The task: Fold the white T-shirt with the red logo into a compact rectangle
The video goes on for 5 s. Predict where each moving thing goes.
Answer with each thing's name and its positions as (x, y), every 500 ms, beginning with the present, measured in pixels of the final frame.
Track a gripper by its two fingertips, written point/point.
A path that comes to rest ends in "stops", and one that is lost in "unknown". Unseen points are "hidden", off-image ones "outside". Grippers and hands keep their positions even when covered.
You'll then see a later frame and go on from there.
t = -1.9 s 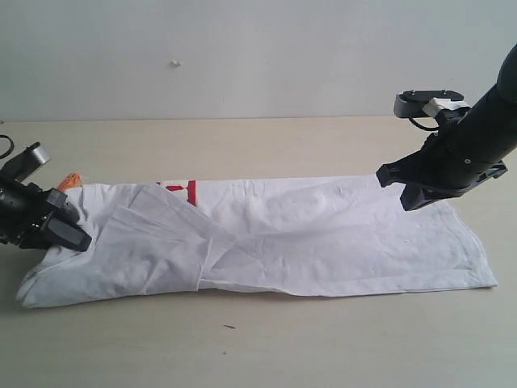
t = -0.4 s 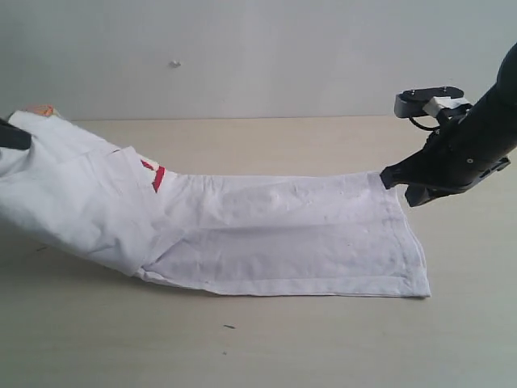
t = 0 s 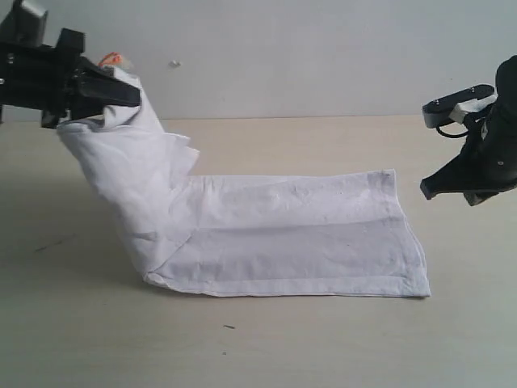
white T-shirt with red logo: (241, 215) (289, 221) (307, 234) (299, 236) (290, 238) (276, 241) (264, 247) (262, 251) stops
robot's left gripper: (142, 104)/(145, 99) (277, 94)/(282, 90) (326, 98)/(369, 73) (242, 150)/(254, 151) (216, 258)/(223, 259) (183, 254)/(189, 255) (165, 278)/(172, 279) (167, 282)/(174, 283) (139, 182)/(146, 182) (61, 215)/(69, 218) (22, 207)/(32, 210)
robot's right gripper: (471, 199)/(473, 198) (484, 208)/(486, 207) (481, 209)/(483, 209) (434, 208)/(436, 208) (406, 214)/(408, 214) (406, 214)/(408, 214) (358, 205)/(360, 205) (349, 230)/(350, 230) (403, 172)/(404, 172) (467, 213)/(469, 212) (493, 189)/(495, 188)

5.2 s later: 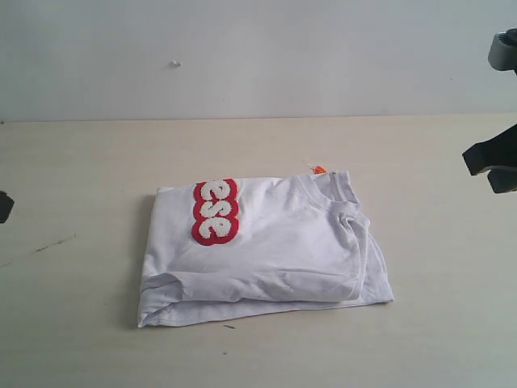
robot's left gripper: outside/(8, 215) outside outside outside outside outside outside outside outside outside outside

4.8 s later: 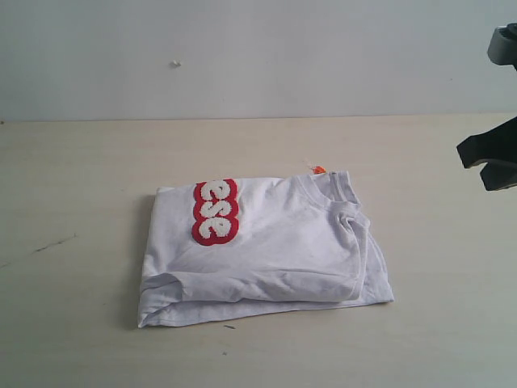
robot's right gripper: (481, 183)/(484, 183) (481, 183)/(484, 183) (481, 178)/(484, 177) (496, 126)/(499, 126) outside outside outside outside outside stops

